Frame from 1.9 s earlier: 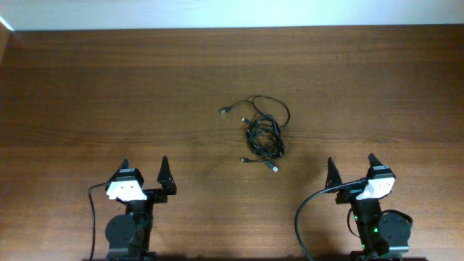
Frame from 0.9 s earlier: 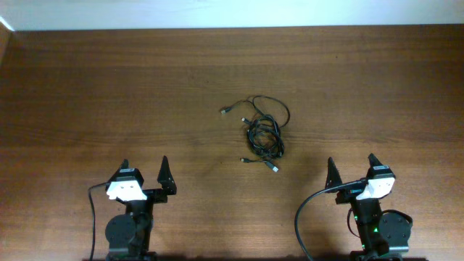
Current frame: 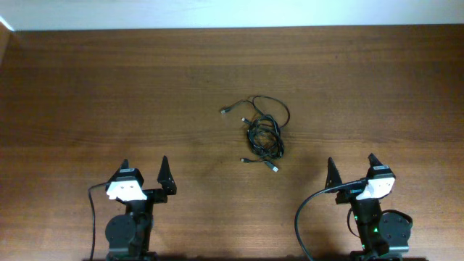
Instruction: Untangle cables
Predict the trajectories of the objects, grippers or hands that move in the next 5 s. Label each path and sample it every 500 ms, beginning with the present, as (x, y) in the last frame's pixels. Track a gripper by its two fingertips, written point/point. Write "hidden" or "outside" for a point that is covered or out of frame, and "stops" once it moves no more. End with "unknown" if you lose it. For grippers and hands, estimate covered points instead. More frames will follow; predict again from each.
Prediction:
tangled black cables: (263, 132) (263, 132) (263, 132) (263, 132) (263, 132) (263, 132) (263, 132) (263, 132) (263, 132) (264, 133) (281, 108)
robot's left gripper: (129, 161)/(165, 158) (129, 161)/(165, 158) (129, 161)/(165, 158) (129, 161)/(165, 158) (130, 161)/(167, 158) (133, 145)/(173, 152) (158, 118)/(190, 122) (171, 73)/(207, 83) (261, 109)/(280, 122) (261, 106)/(270, 122) (266, 92)/(266, 92)
robot's right gripper: (331, 158)/(369, 155) (331, 158)/(369, 155) (331, 158)/(369, 155) (331, 158)/(369, 155) (331, 158)/(369, 155) (331, 158)/(369, 155) (325, 161)/(362, 153) (335, 111)/(375, 109) (353, 105)/(386, 114) (351, 106)/(384, 116) (347, 103)/(378, 113)

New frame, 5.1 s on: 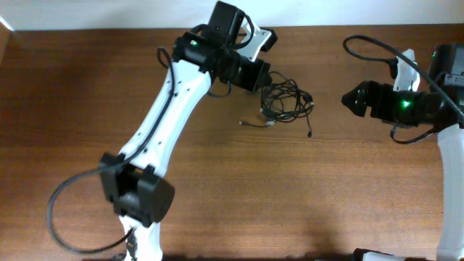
tangled black cables: (285, 102) (281, 104) (267, 99) (217, 91) (233, 96) (221, 100) (253, 87) (216, 106) (232, 96) (230, 86) (225, 81)
robot's left gripper: (270, 82)/(270, 82) (270, 83)/(270, 83) (217, 57)/(217, 57) (202, 46)/(202, 46) (222, 50)/(222, 50) (232, 52)/(232, 52) (192, 72)/(192, 72) (181, 80)/(181, 80) (209, 43)/(209, 43) (217, 43)/(217, 43) (217, 42)/(217, 42)
robot's right gripper: (343, 99)/(372, 108) (300, 104)/(319, 109) (329, 109)/(329, 109) (325, 104)/(341, 111) (238, 74)/(252, 79) (221, 81)/(225, 82) (284, 67)/(284, 67) (388, 78)/(388, 78) (312, 95)/(331, 98) (255, 87)/(272, 86) (241, 60)/(254, 65)

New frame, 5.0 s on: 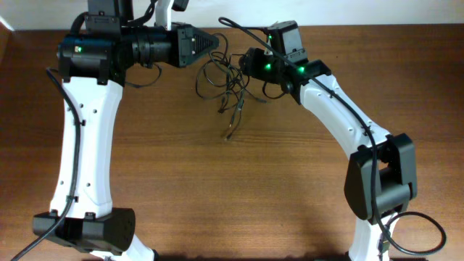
tangled black cables: (225, 81) (260, 97) (276, 120) (278, 117) (275, 101) (271, 90) (243, 93) (237, 98) (293, 88) (318, 110) (277, 173)
robot's left gripper: (217, 42)/(217, 42) (197, 65)/(198, 65) (207, 70)/(228, 79) (292, 66)/(296, 78) (290, 60)/(301, 71) (236, 34)/(236, 34) (231, 47)/(231, 47) (237, 49)/(237, 49) (126, 40)/(126, 40) (123, 57)/(123, 57) (177, 70)/(199, 77)
robot's right gripper: (241, 60)/(254, 65) (295, 78)/(295, 78) (293, 88)/(293, 88) (292, 85)/(292, 85) (286, 74)/(286, 74) (380, 93)/(380, 93) (259, 88)/(273, 89) (236, 71)/(245, 71) (312, 82)/(312, 82) (355, 96)/(355, 96) (318, 86)/(351, 95)

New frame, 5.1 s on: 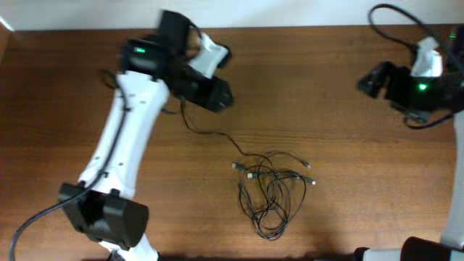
tangled black cables: (268, 186) (268, 186) (268, 186) (267, 187) (260, 180) (258, 149) (257, 116) (264, 94) (280, 87) (291, 102) (281, 99)
robot's left gripper: (210, 91)/(228, 98) (254, 168)/(267, 178) (233, 186)/(248, 189) (239, 203)/(249, 204) (251, 173)/(262, 179) (251, 144)/(257, 156) (250, 155)/(250, 155) (273, 72)/(273, 72) (250, 41)/(250, 41) (219, 67)/(240, 86) (279, 69)/(287, 85)
robot's right gripper: (355, 84)/(387, 102) (364, 89)/(398, 105) (364, 91)/(398, 106) (364, 93)/(399, 108) (364, 93)/(398, 108) (366, 93)/(401, 108) (366, 93)/(401, 108) (299, 87)/(328, 91) (316, 77)/(316, 77) (313, 103)/(313, 103) (297, 90)/(297, 90)

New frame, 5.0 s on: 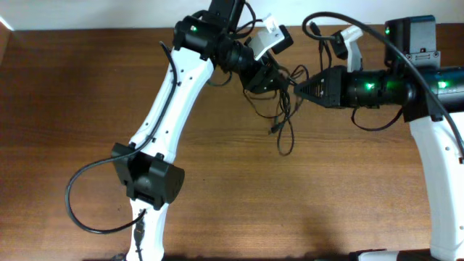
tangled black cables: (281, 99) (295, 104) (311, 129) (304, 122) (282, 94) (279, 81) (263, 94) (243, 113) (235, 107) (243, 130) (246, 143)
robot's left gripper: (279, 69)/(287, 85) (290, 57)/(290, 57) (288, 90)/(291, 92) (329, 155)/(340, 160) (287, 80)/(287, 80) (294, 51)/(294, 51) (170, 62)/(170, 62) (87, 51)/(87, 51) outside (159, 46)/(160, 46) (143, 63)/(181, 61)
robot's right gripper: (297, 90)/(297, 90) (312, 91)/(331, 99) (385, 107)/(421, 128) (394, 107)/(429, 130) (320, 87)/(349, 96) (291, 83)/(292, 84) (367, 92)/(368, 92) (390, 110)/(390, 110) (385, 113)/(390, 116) (351, 68)/(379, 72) (301, 93)/(330, 92)

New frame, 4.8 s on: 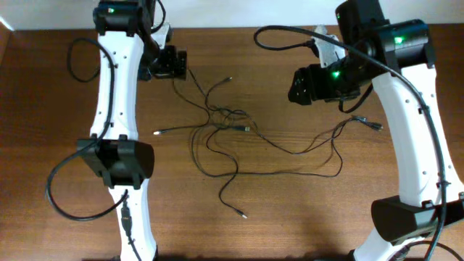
tangled black cables: (246, 141) (244, 147) (244, 147) (244, 147) (245, 141) (223, 140) (202, 139) (198, 139) (262, 114) (247, 128) (245, 146)
robot's left gripper: (154, 78)/(182, 76) (128, 82)/(176, 81) (192, 107)/(213, 117) (200, 126)/(209, 131) (200, 109)/(200, 109) outside outside outside outside outside (47, 4)/(47, 4)
robot's right gripper: (291, 97)/(318, 95) (316, 89)/(345, 90) (316, 90)/(345, 91) (316, 90)/(345, 91) (305, 84)/(331, 85) (264, 82)/(287, 82) (215, 97)/(242, 97) (197, 122)/(201, 123) (367, 77)/(367, 77) (334, 99)/(334, 99) (248, 85)/(281, 78)

